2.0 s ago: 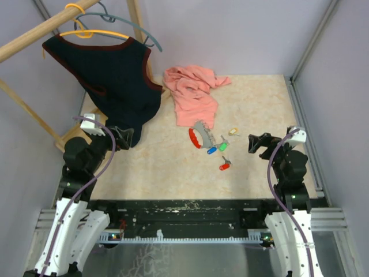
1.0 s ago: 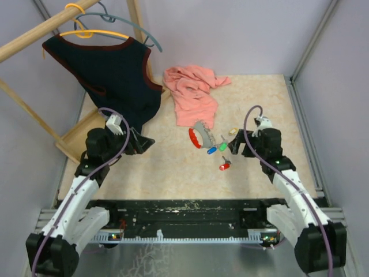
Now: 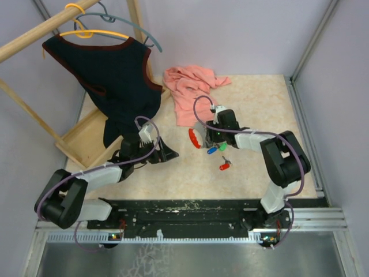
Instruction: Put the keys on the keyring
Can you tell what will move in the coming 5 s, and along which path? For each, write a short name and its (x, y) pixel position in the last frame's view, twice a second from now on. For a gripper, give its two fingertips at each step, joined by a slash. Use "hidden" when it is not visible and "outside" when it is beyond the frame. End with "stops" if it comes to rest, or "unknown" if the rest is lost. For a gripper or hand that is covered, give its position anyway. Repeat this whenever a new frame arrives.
grey keyring holder with red handle: (201, 135) (196, 136) (192, 135) (192, 135) (191, 136) (191, 136) (190, 140) (189, 147) (188, 152) stops
robot's left gripper: (168, 156)/(178, 154) (167, 155)/(175, 152) (166, 159)/(173, 154) (167, 159)/(173, 154) (165, 160)/(172, 155) (164, 161)/(172, 156) (164, 156)/(171, 153) (169, 161)/(174, 154) (178, 160)/(179, 153) (183, 155)/(185, 152) (184, 150)/(184, 150)
robot's right gripper: (206, 139)/(214, 137) (206, 137)/(208, 136) (199, 141)/(200, 141) (197, 142)/(201, 141) (191, 145)/(196, 144) (195, 147)/(196, 146) (195, 142)/(196, 141) (192, 155)/(192, 154) (189, 161)/(189, 161) (187, 162)/(188, 162) (188, 163)/(193, 160)

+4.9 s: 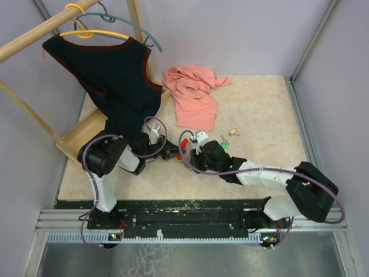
grey keyring holder with red handle: (187, 152) (182, 150) (178, 153) (178, 154) (178, 159) (179, 161) stops
robot's left gripper: (185, 150)/(185, 150) (178, 146)/(178, 146) (171, 151)/(171, 151) (174, 151)/(174, 151) (176, 157)/(176, 157) (177, 159)/(177, 159) stops
robot's right gripper: (189, 164)/(191, 162) (191, 155)/(201, 148) (197, 153)/(207, 145) (198, 149)/(204, 142) (197, 149)/(200, 143) (196, 153)/(198, 149) (195, 154)/(196, 151) (195, 154)/(196, 152) (195, 156)/(196, 154) (195, 155)/(196, 153) (194, 158)/(195, 155)

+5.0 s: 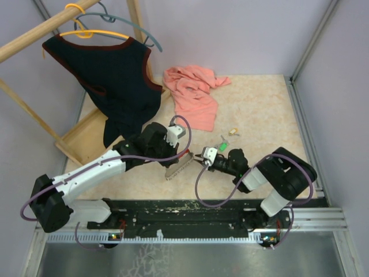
robot's left gripper: (178, 161)/(178, 161) (178, 160)/(178, 160) (178, 159)/(178, 159) (177, 160)/(177, 160) (178, 160)/(178, 160) (178, 160)/(178, 160) (178, 160)/(178, 160) (178, 160)/(178, 160) (176, 161)/(176, 161) (166, 161)/(170, 162) (162, 154)/(169, 154)
robot's right gripper: (194, 159)/(195, 155) (192, 156)/(194, 152) (193, 153)/(194, 151) (193, 154)/(193, 152) (193, 155)/(194, 153) (192, 155)/(193, 153) (192, 156)/(193, 154) (193, 154)/(193, 153) (194, 154)/(194, 154) (191, 154)/(191, 153) (188, 151)/(188, 151)

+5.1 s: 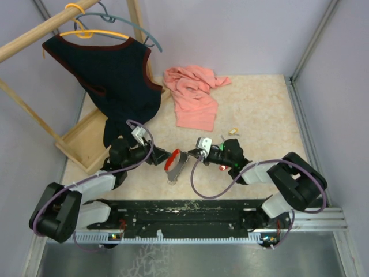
robot's left gripper: (165, 151)/(171, 154) (170, 148)/(174, 154) (176, 151)/(177, 155) (180, 155)/(181, 158) (182, 156)/(182, 156) (187, 144)/(187, 144) (182, 147)/(182, 147) (181, 150)/(181, 150) (181, 150)/(181, 150) (180, 149)/(181, 150) (174, 147)/(175, 152)

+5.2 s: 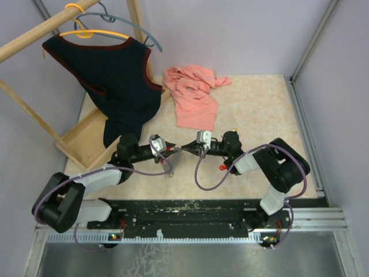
grey keyring holder with red handle: (172, 161) (174, 161) (174, 164) (175, 162) (177, 160) (178, 158) (178, 157) (179, 156) (179, 152) stops
robot's right gripper: (181, 147)/(181, 147) (180, 147)/(180, 146) (182, 148)/(182, 145) (186, 150)/(186, 145) (184, 147)/(184, 142) (182, 143)/(182, 139) (181, 145)/(181, 144) stops

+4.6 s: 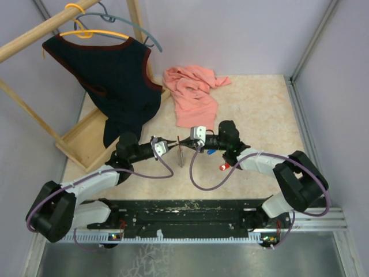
robot's right gripper: (178, 143)/(178, 143) (179, 144)/(179, 143) (179, 145)/(179, 145) (179, 146)/(179, 146) (179, 147)/(179, 146) (188, 144)/(191, 138) (212, 145)/(219, 143) (216, 148)/(221, 148) (214, 145)/(218, 146) (206, 150)/(210, 150) (206, 149)/(211, 147)

